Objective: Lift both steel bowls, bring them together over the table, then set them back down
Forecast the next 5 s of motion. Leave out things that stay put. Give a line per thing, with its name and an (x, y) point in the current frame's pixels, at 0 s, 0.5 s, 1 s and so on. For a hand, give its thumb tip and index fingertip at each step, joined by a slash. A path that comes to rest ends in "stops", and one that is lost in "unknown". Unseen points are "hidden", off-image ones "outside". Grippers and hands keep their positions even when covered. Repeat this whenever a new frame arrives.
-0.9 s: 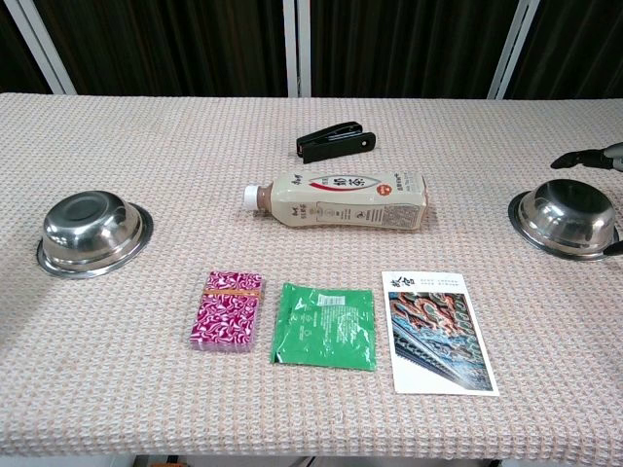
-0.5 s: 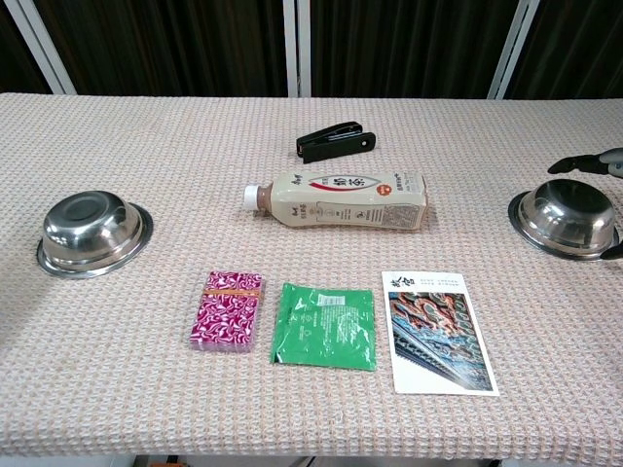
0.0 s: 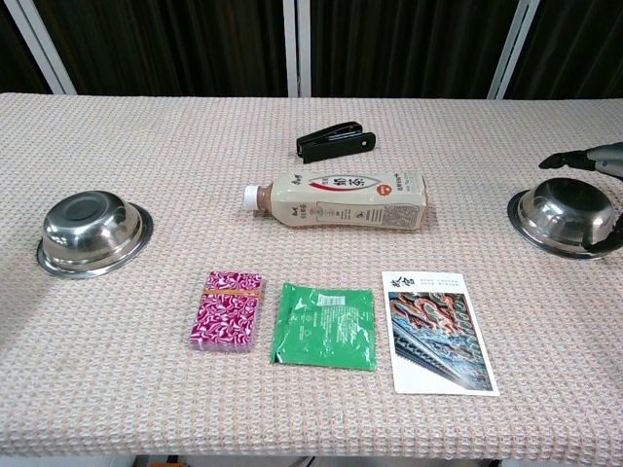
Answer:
steel bowl: (94, 233) (94, 233) (94, 233) (94, 233) (94, 233) (92, 232) (102, 162) (137, 31) (221, 4) (249, 4) (246, 4)
steel bowl: (565, 217) (565, 192) (595, 93) (604, 2) hidden (592, 1) (579, 2) (476, 21) (358, 20) (299, 9) (289, 8)
left robot hand: outside outside outside (31, 222)/(70, 95) (81, 253)/(133, 155) (88, 264)/(134, 194) (109, 196)/(128, 120) outside outside outside outside
right robot hand: (586, 247)/(539, 166) (587, 222)/(551, 149) outside outside outside outside outside (469, 3)/(465, 34) (384, 1)/(372, 30) (323, 0)/(311, 19) (313, 0)/(301, 17)

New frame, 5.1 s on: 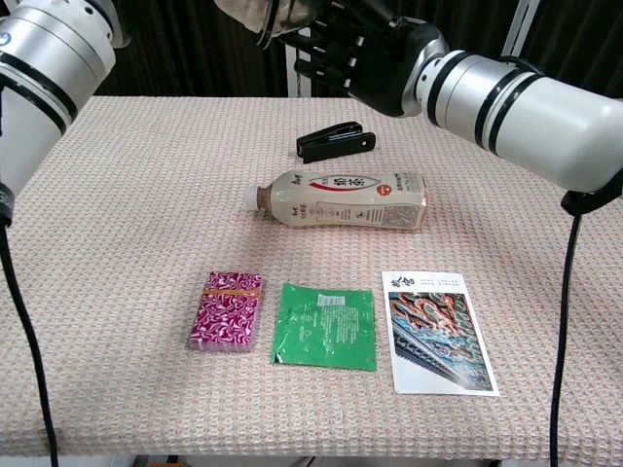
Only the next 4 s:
steel bowl: (245, 4) (223, 2) (214, 2) (211, 3) (119, 27) (32, 104) (41, 184) (61, 212) (61, 212)
steel bowl: (288, 8) (311, 5) (311, 7) (316, 4) (429, 37) (577, 130) (612, 206) (598, 225) (598, 227)
left robot hand: outside outside outside outside outside (34, 137)/(54, 57) (23, 211)/(64, 129) (35, 225)/(82, 129) outside
right robot hand: (313, 0)/(301, 18) (337, 0)/(323, 14) (337, 0)/(323, 17) (343, 0)/(330, 12) (450, 46)/(445, 32) (556, 116)/(565, 66) outside outside outside

